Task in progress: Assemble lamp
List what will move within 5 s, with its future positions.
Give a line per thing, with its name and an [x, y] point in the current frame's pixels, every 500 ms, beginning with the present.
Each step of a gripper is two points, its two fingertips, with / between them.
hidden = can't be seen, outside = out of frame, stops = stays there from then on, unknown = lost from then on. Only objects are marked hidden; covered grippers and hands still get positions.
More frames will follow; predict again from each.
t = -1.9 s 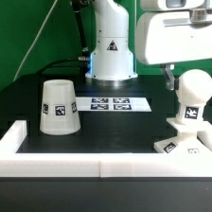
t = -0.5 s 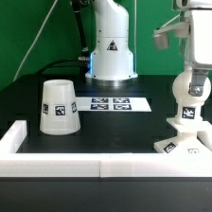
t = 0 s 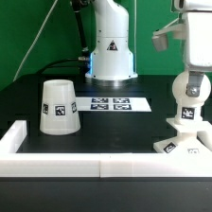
white lamp bulb: [190, 96] [188, 95] [190, 95] [192, 95] [193, 95] [194, 95] [195, 95] [193, 95] [193, 95] [194, 95] [196, 95]
gripper: [193, 94]/[188, 87] [181, 93]/[192, 87] [177, 92]/[200, 88] [174, 91]/[206, 89] [175, 89]/[210, 91] [177, 89]/[210, 92] [184, 88]/[208, 92] [185, 87]/[210, 93] [183, 87]/outside [176, 89]/outside [181, 91]/outside

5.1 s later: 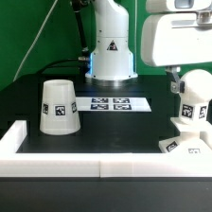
white lamp bulb: [197, 95] [194, 95] [194, 95] [194, 95] [195, 95] [192, 95] [188, 96] stops
white lamp base: [190, 141] [190, 141] [190, 141] [190, 141] [191, 140] [187, 141] [183, 140] stops
gripper: [182, 91]/outside [188, 93]/[209, 87] [191, 94]/[204, 88] [187, 93]/[207, 88] [180, 93]/outside [174, 92]/[210, 91] [170, 92]/[208, 93] [169, 88]/outside [164, 77]/[206, 76] [160, 78]/[200, 77] [103, 79]/[142, 76]

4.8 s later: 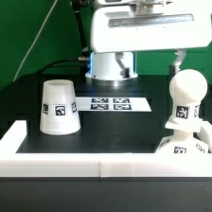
white lamp shade: [60, 108] [60, 108] [60, 108] [60, 108] [60, 108] [60, 108] [60, 108] [60, 107] [61, 106] [67, 102] [95, 85]
gripper: [131, 77]/[170, 75] [77, 78]/[116, 76] [77, 79]/[116, 77] [57, 77]/[93, 76] [59, 78]/[93, 78] [60, 80]/[95, 79] [59, 87]/[92, 87] [66, 90]/[86, 90] [75, 90]/[77, 90] [84, 88]/[86, 88] [126, 66]/[128, 66]

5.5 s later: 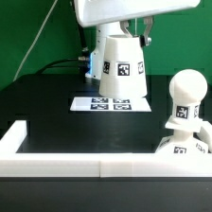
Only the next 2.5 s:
white lamp shade: [123, 67] [149, 46] [179, 38] [192, 59] [187, 78] [184, 93]
gripper: [138, 46]/[141, 46] [158, 25]/[161, 25] [195, 10]/[198, 10] [210, 34]/outside [205, 59]/[208, 59] [202, 71]/[205, 70]

